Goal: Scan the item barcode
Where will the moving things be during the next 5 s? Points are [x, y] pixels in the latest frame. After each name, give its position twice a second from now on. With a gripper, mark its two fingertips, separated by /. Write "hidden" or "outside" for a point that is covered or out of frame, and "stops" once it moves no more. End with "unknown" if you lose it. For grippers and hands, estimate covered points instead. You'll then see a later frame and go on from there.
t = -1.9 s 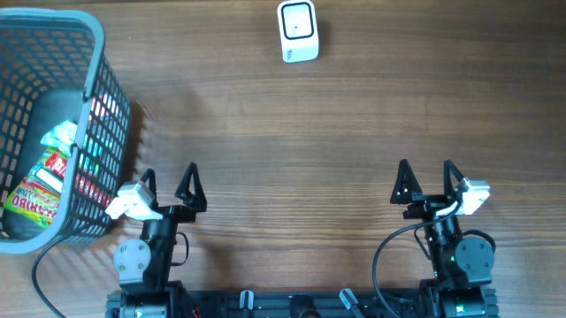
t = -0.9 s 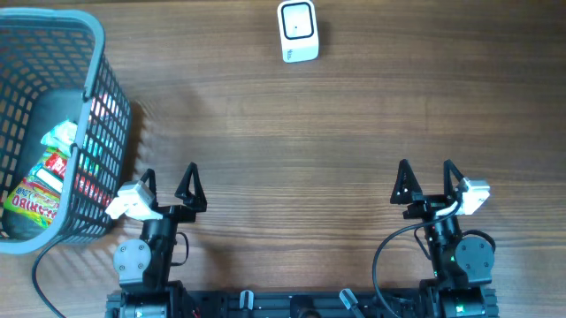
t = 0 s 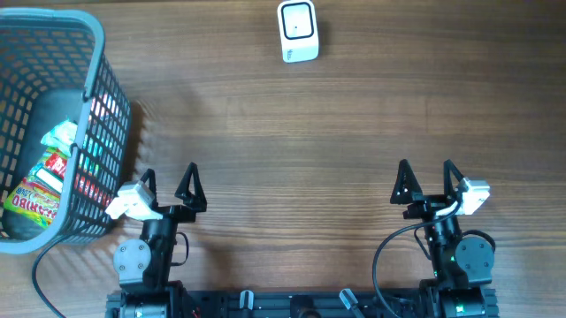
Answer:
small green and white box: [50, 180] [50, 180] [50, 180] [50, 180] [50, 180] hidden hidden hidden [205, 106] hidden [300, 144]
red stick sachet: [79, 180] [79, 180] [79, 180] [79, 180] [79, 180] [79, 180] [79, 180] [86, 187] hidden [105, 187] [105, 187]
robot's left gripper: [153, 170]/[191, 164] [153, 170]/[191, 164] [160, 187]/[197, 181] [68, 85]/[113, 56] outside/[25, 125] [43, 208]/[68, 169] [63, 203]/[69, 190] [18, 146]/[18, 146] [185, 125]/[185, 125] [296, 152]/[297, 152] [260, 99]/[296, 93]

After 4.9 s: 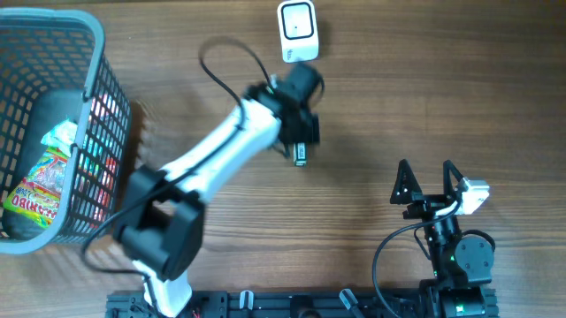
grey plastic basket: [51, 129] [51, 129] [51, 129] [54, 129] [58, 131] [59, 132] [59, 132] [59, 132] [54, 127] [46, 121] [42, 119]
teal wipes packet: [69, 141] [69, 141] [69, 141] [75, 143] [80, 145] [81, 116] [173, 128] [244, 163] [251, 174] stops
green Haribo candy bag: [44, 188] [44, 188] [44, 188] hidden hidden hidden [48, 187] [48, 187] [43, 184] [36, 180] [34, 177]
small red and white packet: [103, 106] [103, 106] [103, 106] [108, 107] [114, 111] [116, 112] [116, 112] [116, 112] hidden hidden [90, 100]
robot's left gripper: [277, 138]/[311, 136] [9, 102]/[50, 56] [26, 152]/[59, 114] [64, 166]/[91, 132] [83, 155]/[91, 145] [12, 97]/[13, 96] [196, 123]/[198, 123] [242, 154]/[276, 149] [170, 114]/[171, 113] [103, 91]/[104, 90] [61, 65]/[85, 38]

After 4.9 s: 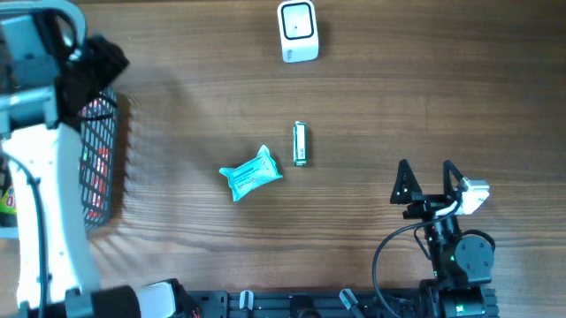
green Haribo candy bag: [34, 177] [36, 176] [38, 176] [38, 175] [43, 182] [51, 183] [60, 182] [62, 182] [57, 183] [115, 150] [217, 106]
robot's left gripper: [90, 70]/[113, 47] [8, 178]/[27, 128] [32, 216]/[48, 173] [50, 203]/[59, 180] outside outside/[7, 105] [50, 187]/[65, 144] [61, 205]/[69, 164] [60, 185]/[60, 184] [8, 112]/[8, 111] [247, 121]/[248, 121]

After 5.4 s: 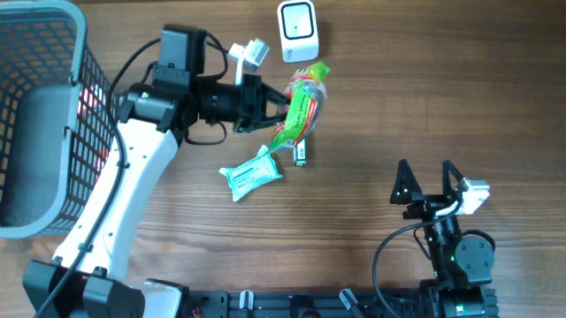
green Haribo candy bag: [299, 107] [306, 84] [318, 96] [329, 107] [333, 112] [342, 125] [351, 140] [359, 153] [360, 159] [362, 164] [363, 164]
robot's left gripper: [302, 111]/[302, 111] [302, 90]/[302, 90] [314, 99]/[314, 99] [330, 120]/[330, 120] [332, 113]/[332, 113] [295, 78]/[314, 70] [226, 95]/[258, 84] [224, 101]/[261, 89] [181, 92]/[224, 71] [174, 104]/[217, 82] [11, 119]/[43, 71]
robot's right gripper: [400, 163]/[441, 162] [392, 147]/[439, 131] [347, 120]/[370, 100] [348, 130]/[339, 95] [344, 112]/[343, 110] [339, 118]/[340, 117] [375, 130]/[378, 131] [359, 143]/[384, 150] [356, 144]/[360, 144] [360, 162]/[366, 164] [338, 137]/[370, 140]

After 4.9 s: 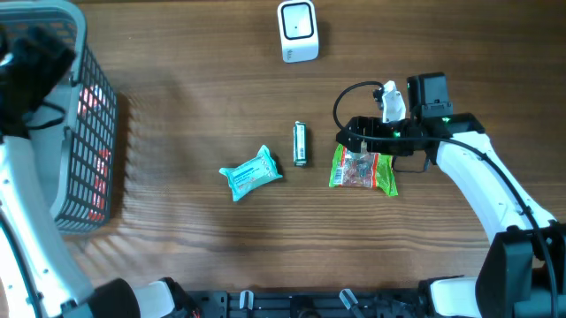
red stick sachet: [99, 181] [99, 181] [104, 187] [104, 190] [104, 190] [96, 188] [73, 179] [43, 162] [64, 129] [177, 110] [257, 113]
small red and white packet: [90, 100] [90, 100] [98, 99] [102, 99] [102, 99] [102, 99] [102, 99] [102, 99] [102, 99] hidden [102, 99]
robot's left gripper: [22, 93]/[56, 47] [39, 144]/[63, 102] [77, 182]/[100, 144] [91, 175]/[94, 170] [65, 184]/[100, 163] [79, 190]/[109, 177] [66, 180]/[80, 170] [67, 165]/[67, 165] [40, 101]/[40, 101] [192, 82]/[192, 82] [276, 97]/[276, 97]
robot's right gripper: [338, 138]/[370, 141] [341, 134]/[374, 137] [341, 134]/[375, 136] [341, 134]/[375, 136] [341, 134]/[375, 136] [341, 134]/[375, 136] [341, 134]/[375, 136] [341, 134]/[375, 136] [339, 123]/[372, 126] [293, 148]/[313, 141] [271, 151]/[290, 138]

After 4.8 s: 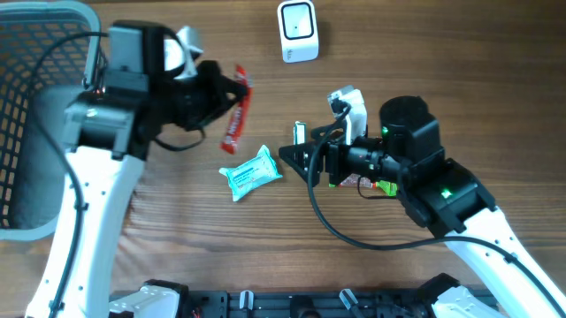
red stick sachet: [237, 110] [287, 119] [301, 114] [320, 96] [320, 102] [317, 116] [319, 125] stops
robot's left gripper: [244, 90]/[244, 90] [295, 101]/[295, 101] [285, 97]/[287, 95] [206, 97]/[251, 71] [146, 111]/[186, 77] [152, 114]/[192, 83] [138, 83]/[186, 56] [10, 114]/[41, 70] [59, 116]/[95, 90] [81, 125]/[114, 101] [73, 133]/[101, 109]
robot's right gripper: [279, 153]/[309, 135] [271, 146]/[286, 139] [278, 141]/[279, 141] [320, 128]/[321, 128] [335, 130]/[336, 130] [319, 140]/[336, 130] [323, 115]/[357, 104] [354, 83]/[399, 81] stops

